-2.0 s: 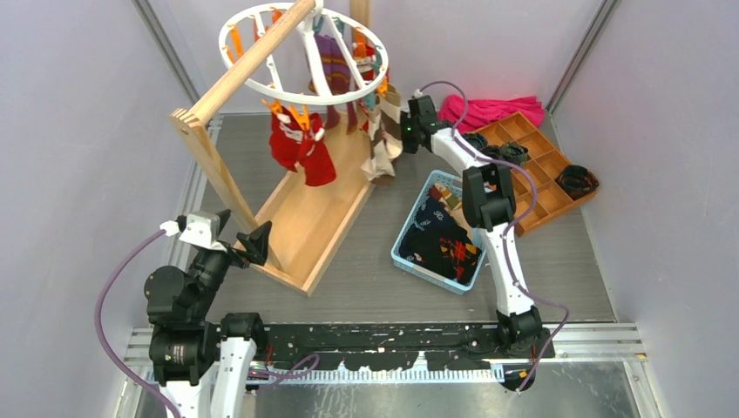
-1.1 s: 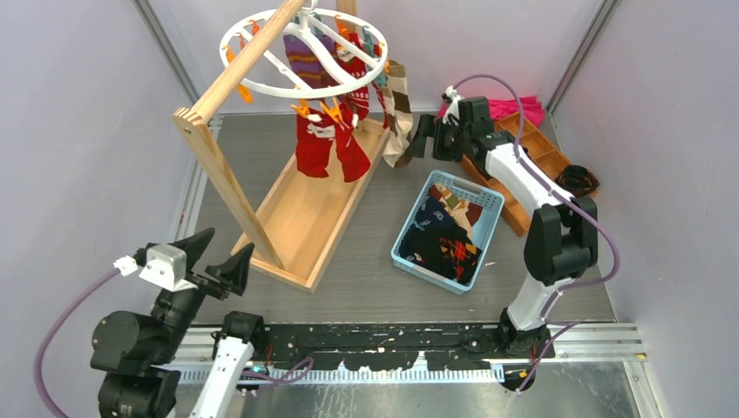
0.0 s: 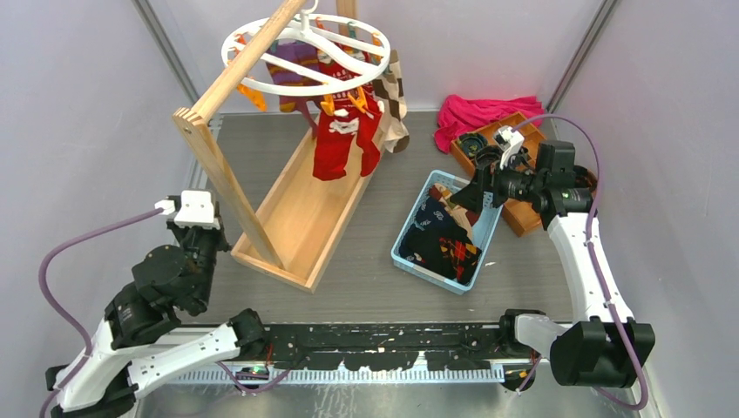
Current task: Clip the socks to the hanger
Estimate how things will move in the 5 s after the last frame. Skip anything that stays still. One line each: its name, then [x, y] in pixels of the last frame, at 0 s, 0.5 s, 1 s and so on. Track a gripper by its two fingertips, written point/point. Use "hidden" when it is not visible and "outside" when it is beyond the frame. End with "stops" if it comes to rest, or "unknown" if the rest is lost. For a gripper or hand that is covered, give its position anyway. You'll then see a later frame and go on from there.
robot's left gripper: [216, 200]/[218, 200] [216, 199]/[218, 200] [222, 201]/[224, 201] [219, 201]/[220, 201] [225, 201]/[227, 202] [298, 210]/[299, 210] [338, 113]/[339, 114] outside [109, 27]/[112, 26] [194, 144]/[196, 144] [247, 176]/[248, 176]

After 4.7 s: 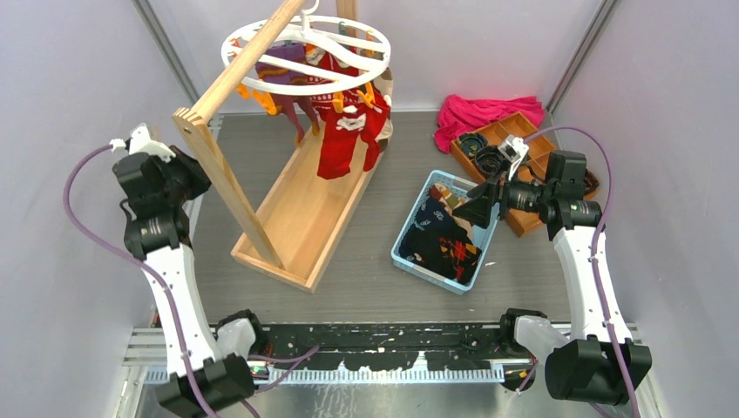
wooden hanger stand: [283, 156] [306, 161] [328, 166] [343, 168] [352, 170] [352, 170] [352, 170] [352, 170] [365, 171] [376, 172] [369, 172]
white round clip hanger: [306, 55] [319, 57] [332, 58] [340, 60] [344, 62] [346, 62] [346, 62] [346, 62] [353, 64] [359, 67] [345, 70]
light blue plastic basket: [448, 231] [448, 231] [448, 231] [451, 230] [454, 230] [455, 230] [475, 240] [493, 248] stops
navy patterned sock with beige cuff: [428, 219] [428, 219] [428, 219] [430, 220] [433, 221] [434, 222] [452, 236] [469, 248] stops
black sock with white stripes: [436, 241] [436, 241] [436, 241] [439, 242] [442, 242] [444, 244] [468, 253] [490, 261] stops
robot's left gripper: [211, 166]/[213, 165] [268, 186]/[270, 185] [327, 197]/[328, 196] [375, 187]/[377, 186] [357, 178]/[360, 177] [312, 207]/[318, 207] [319, 243]/[325, 243] [332, 257]/[337, 257] [360, 261]/[364, 262] [372, 246]/[378, 248] [303, 246]/[319, 246]
robot's right gripper: [454, 210]/[467, 194] [454, 212]/[467, 195] [454, 213]/[467, 196] [457, 210]/[471, 195] [461, 221]/[477, 202] [471, 253]/[477, 248] [505, 250]/[508, 248] [506, 235]/[518, 228] [482, 214]/[497, 209] [425, 165]/[426, 165] [403, 161]/[404, 161]

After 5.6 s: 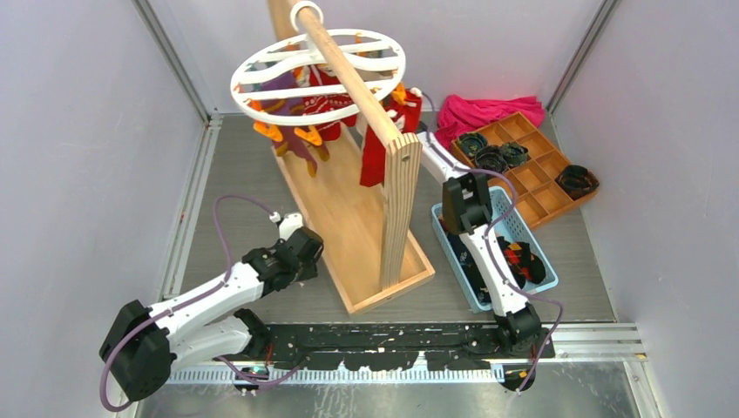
wooden hanger stand: [356, 171] [349, 167] [346, 163] [355, 155] [365, 148] [365, 148] [359, 150] [342, 158] [324, 165] [323, 156] [322, 146]
white round clip hanger: [318, 76] [305, 81] [298, 81] [317, 63] [335, 44] [328, 48] [311, 57] [281, 76] [250, 95] [256, 88] [263, 79]
light blue plastic basket: [493, 248] [494, 248] [495, 248] [497, 246] [500, 245] [501, 245] [501, 245] [501, 245] [501, 245] [497, 238] [493, 232]
navy patterned sock with beige cuff: [469, 248] [469, 248] [470, 248] [472, 247] [475, 246] [475, 246] [476, 246] [476, 246] [476, 246] [472, 239] [468, 232]
black sock with white stripes: [490, 261] [490, 261] [490, 261] [493, 259] [496, 258] [497, 257] [497, 257] [497, 257] [497, 257] [493, 251] [488, 244]
robot's left gripper: [301, 268]/[312, 266] [313, 283]/[321, 281] [330, 271]/[338, 267] [334, 252]/[341, 248] [333, 250]/[343, 246] [328, 242]/[341, 242] [314, 243]/[320, 241] [309, 257]/[312, 256] [311, 274]/[313, 273] [325, 282]/[327, 281] [342, 262]/[344, 261]
robot's right gripper: [363, 163]/[363, 163] [368, 168]/[372, 168] [436, 150]/[444, 148] [439, 225]/[450, 212] [423, 213]/[437, 203] [416, 159]/[419, 160] [387, 155]/[390, 156] [369, 163]/[371, 164] [337, 180]/[341, 181] [398, 142]/[405, 142] [452, 167]/[463, 164]

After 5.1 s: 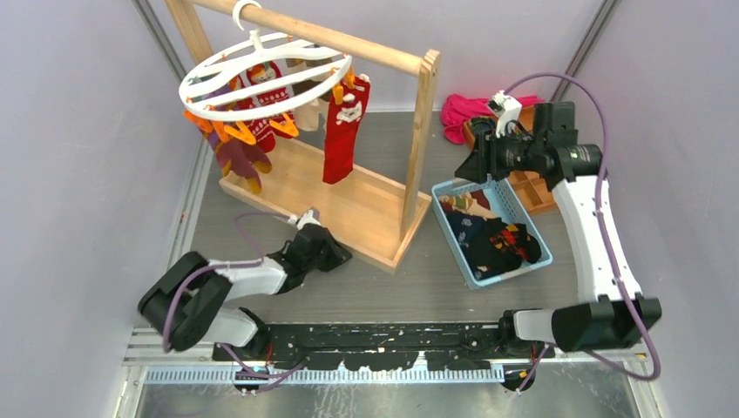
wooden hanger stand: [322, 143] [323, 127] stops
white round clip hanger: [266, 76] [263, 59] [272, 57] [271, 55] [274, 55] [276, 55] stops
light blue plastic basket: [492, 230] [459, 209] stops
navy patterned sock with beige cuff: [466, 230] [437, 202] stops
black sock with white stripes: [487, 242] [451, 222] [448, 221] [448, 221] [448, 221] [448, 221] [450, 218] [457, 211] [464, 208] [468, 206] [464, 216]
robot's left gripper: [348, 254]/[350, 253] [369, 231]/[371, 230] [358, 225]/[362, 223] [336, 228]/[354, 231] [321, 229]/[340, 239] [318, 232]/[338, 241] [318, 233]/[338, 241] [337, 236]/[351, 246] [362, 251]/[375, 264] [356, 244]/[369, 260] [349, 237]/[366, 257]
robot's right gripper: [457, 173]/[470, 168] [464, 195]/[482, 187] [466, 201]/[487, 189] [464, 209]/[482, 195] [462, 216]/[482, 209] [462, 200]/[478, 202] [467, 204]/[468, 204] [476, 175]/[477, 174] [469, 192]/[470, 192] [492, 183]/[493, 183] [480, 171]/[501, 168]

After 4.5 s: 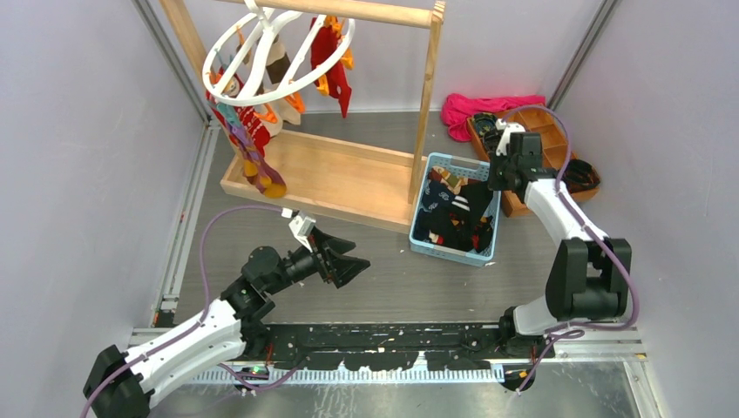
navy patterned sock with beige cuff: [435, 200] [435, 200] [435, 200] [447, 186] [455, 180] [458, 190] [459, 196] [458, 195] [460, 185] [471, 145] [466, 192]
black sock with white stripes: [468, 206] [464, 217] [464, 217] [464, 222] stops
robot's right gripper: [491, 181]/[492, 181] [476, 170]/[498, 167] [434, 187]/[450, 184] [443, 191]/[444, 191] [456, 173]/[457, 173] [471, 191]/[480, 191] [462, 184]/[479, 180] [465, 197]/[465, 197] [471, 163]/[471, 163] [480, 119]/[480, 119] [477, 157]/[477, 157]

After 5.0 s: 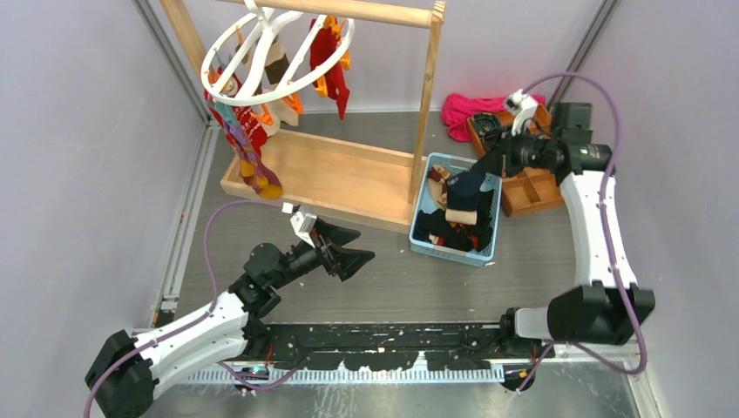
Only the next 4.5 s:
navy patterned sock with beige cuff: [465, 196] [471, 193] [469, 199] [470, 219] [469, 219] [466, 216] [460, 182] [466, 197] [466, 206] [466, 210]
robot's right gripper: [477, 166]/[477, 166] [484, 162]/[484, 162] [478, 181]/[478, 181] [489, 231]/[491, 230] [475, 202]/[491, 197] [461, 208]/[462, 207] [457, 166]/[459, 166] [463, 189]/[477, 185] [436, 210]/[452, 200] [447, 223]/[449, 222]

